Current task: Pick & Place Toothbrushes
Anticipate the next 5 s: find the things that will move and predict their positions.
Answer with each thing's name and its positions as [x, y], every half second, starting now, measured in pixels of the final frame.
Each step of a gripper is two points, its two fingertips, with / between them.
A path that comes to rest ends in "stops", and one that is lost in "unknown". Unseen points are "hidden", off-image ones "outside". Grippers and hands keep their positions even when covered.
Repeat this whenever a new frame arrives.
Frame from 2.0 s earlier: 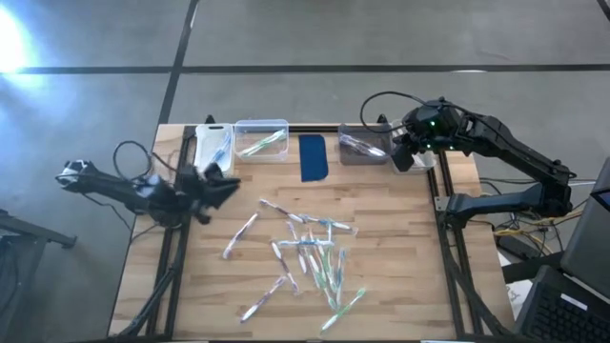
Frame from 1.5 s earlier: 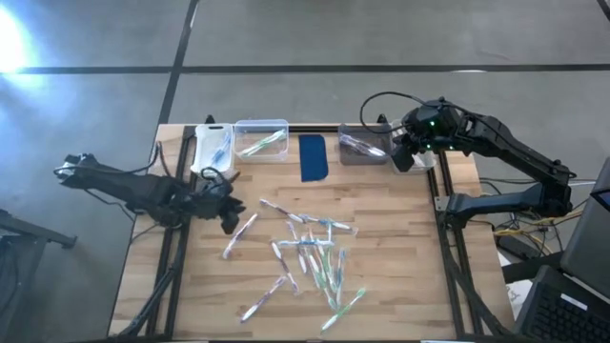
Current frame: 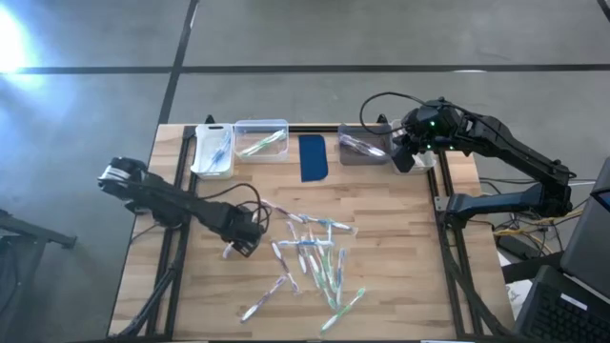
purple and white wrapped toothbrush: [240, 235] [241, 235] [236, 237] [267, 207] [298, 178] [325, 164] [336, 161] [336, 159] [336, 159] [338, 157] [340, 155]
robot's left gripper: [233, 234]/[241, 242] [237, 238]/[241, 242] [234, 245]/[234, 245] [254, 236]/[254, 236] [293, 173]/[293, 174] [324, 154]/[324, 155] [334, 149]/[333, 150] [334, 148]/[333, 148] [333, 147]/[333, 147] [335, 148]/[333, 149] [335, 143]/[331, 152]
robot's right gripper: [393, 141]/[393, 141] [393, 141]/[393, 141] [393, 141]/[393, 141] [389, 147]/[389, 147] [377, 161]/[378, 161] [367, 161]/[367, 161] [362, 166]/[362, 164] [347, 171]/[347, 168] stops

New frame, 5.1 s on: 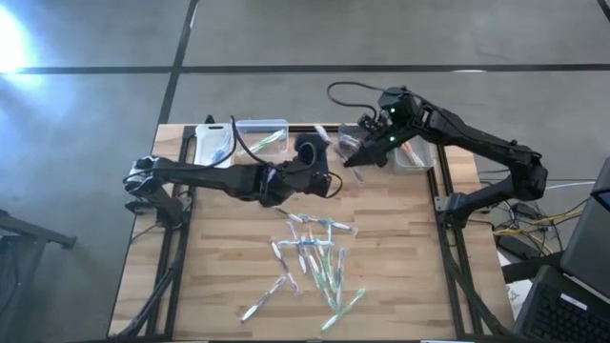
purple and white wrapped toothbrush: [340, 154] [362, 134] [364, 139] [364, 141] stops
robot's left gripper: [328, 140]/[326, 151] [308, 154]/[312, 170] [296, 153]/[301, 168] [283, 153]/[288, 165] [284, 154]/[289, 166] [284, 154]/[289, 166] [284, 155]/[289, 167] [284, 155]/[289, 167] [284, 155]/[289, 167] [284, 156]/[289, 168] [285, 161]/[290, 173]
robot's right gripper: [344, 165]/[344, 165] [368, 146]/[368, 145] [378, 147]/[378, 146] [378, 150]/[378, 149] [375, 148]/[376, 147] [373, 148]/[373, 147] [371, 150]/[372, 148] [371, 152]/[374, 146] [373, 146]/[378, 136] [369, 144]/[372, 138] [364, 166]/[364, 166]

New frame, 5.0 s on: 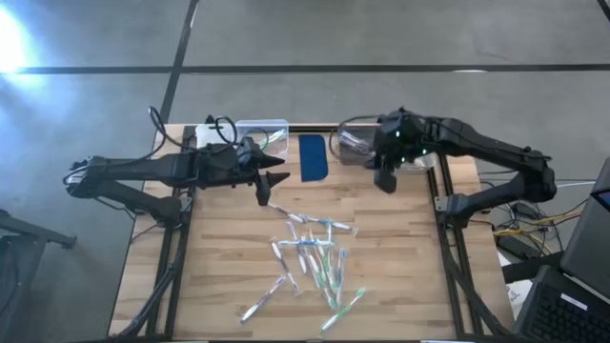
green and white wrapped toothbrush: [343, 311] [343, 311] [343, 311] [343, 311] [343, 311] [343, 311] [343, 311] [343, 310] [343, 309] [343, 306] [343, 293]
robot's right gripper: [364, 166]/[364, 166] [362, 196]/[362, 196] [363, 223]/[364, 223] [365, 266]/[365, 266] [357, 288]/[358, 288] [365, 299]/[366, 299] [366, 300]/[361, 291] [369, 302]/[360, 290] [363, 303]/[357, 294] [362, 300]/[360, 298] [372, 299]/[371, 298]

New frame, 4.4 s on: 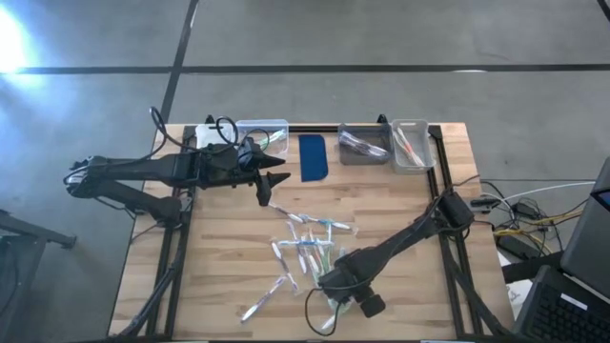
green and white wrapped toothbrush: [343, 309] [343, 296] [343, 283] [343, 270] [343, 258] [341, 241] [338, 226] [333, 215] [327, 205] [309, 205] [301, 206]
robot's left gripper: [285, 161]/[290, 173] [285, 161]/[290, 173] [285, 161]/[290, 173] [285, 161]/[290, 173] [285, 161]/[290, 173] [285, 161]/[290, 173] [285, 161]/[290, 173] [285, 161]/[291, 173] [291, 186]/[295, 190] [296, 216]/[299, 214] [296, 218]/[298, 217]
robot's right gripper: [362, 301]/[359, 296] [371, 298]/[371, 298] [362, 284]/[362, 283] [356, 264]/[356, 263] [359, 256]/[358, 256] [352, 236]/[352, 235] [353, 226]/[352, 225] [371, 219]/[371, 219] [357, 195]/[356, 194] [326, 186]/[326, 186] [326, 185]/[325, 184]

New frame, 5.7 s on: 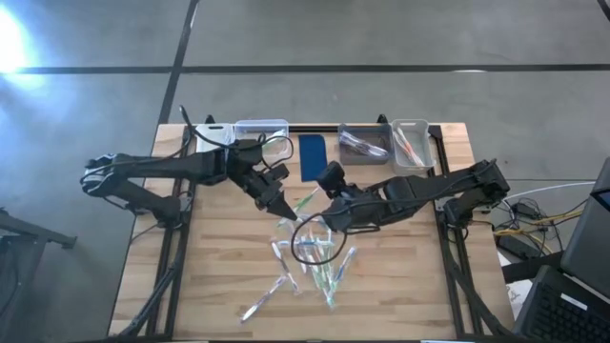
green and white wrapped toothbrush: [298, 207] [302, 193] [291, 171] [259, 158] [260, 150] [261, 144] stops
robot's left gripper: [296, 218]/[297, 218] [296, 211]/[297, 211] [284, 190]/[284, 190] [246, 162]/[246, 164] [249, 147]/[249, 149] [252, 146]/[253, 147] [251, 147]/[252, 149] [253, 148]/[253, 150] [253, 142]/[255, 146] [269, 137]/[274, 145] [281, 126]/[282, 138]
robot's right gripper: [325, 185]/[324, 184] [331, 194]/[329, 182] [370, 180]/[380, 163] [371, 161]/[384, 147] [364, 162]/[377, 149] [370, 156]/[383, 144] [371, 155]/[384, 143] [371, 155]/[384, 143] [372, 155]/[385, 143] [371, 157]/[384, 145] [338, 167]/[340, 164]

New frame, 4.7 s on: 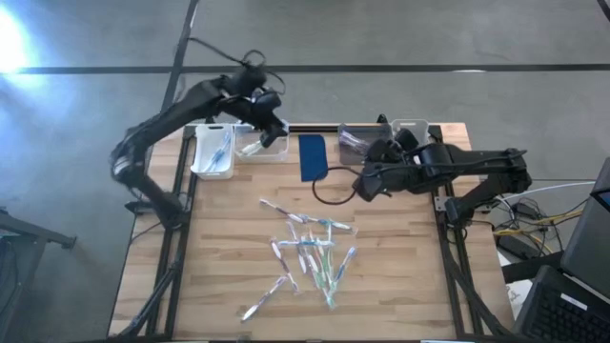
robot's left gripper: [283, 127]/[287, 135] [264, 134]/[264, 146] [230, 136]/[231, 150] [229, 131]/[230, 145] [227, 117]/[228, 130] [229, 112]/[230, 124] [236, 117]/[236, 126] [263, 161]/[262, 171] [280, 191]/[280, 198] [299, 208]/[299, 214] [312, 213]/[313, 218]
robot's right gripper: [364, 160]/[373, 150] [332, 178]/[333, 177] [353, 191]/[353, 191] [381, 189]/[381, 188] [378, 197]/[378, 197] [376, 202]/[376, 202] [375, 202]/[375, 202] [375, 202]/[375, 202] [375, 202]/[375, 202] [373, 201]/[373, 201] [367, 205]/[367, 205]

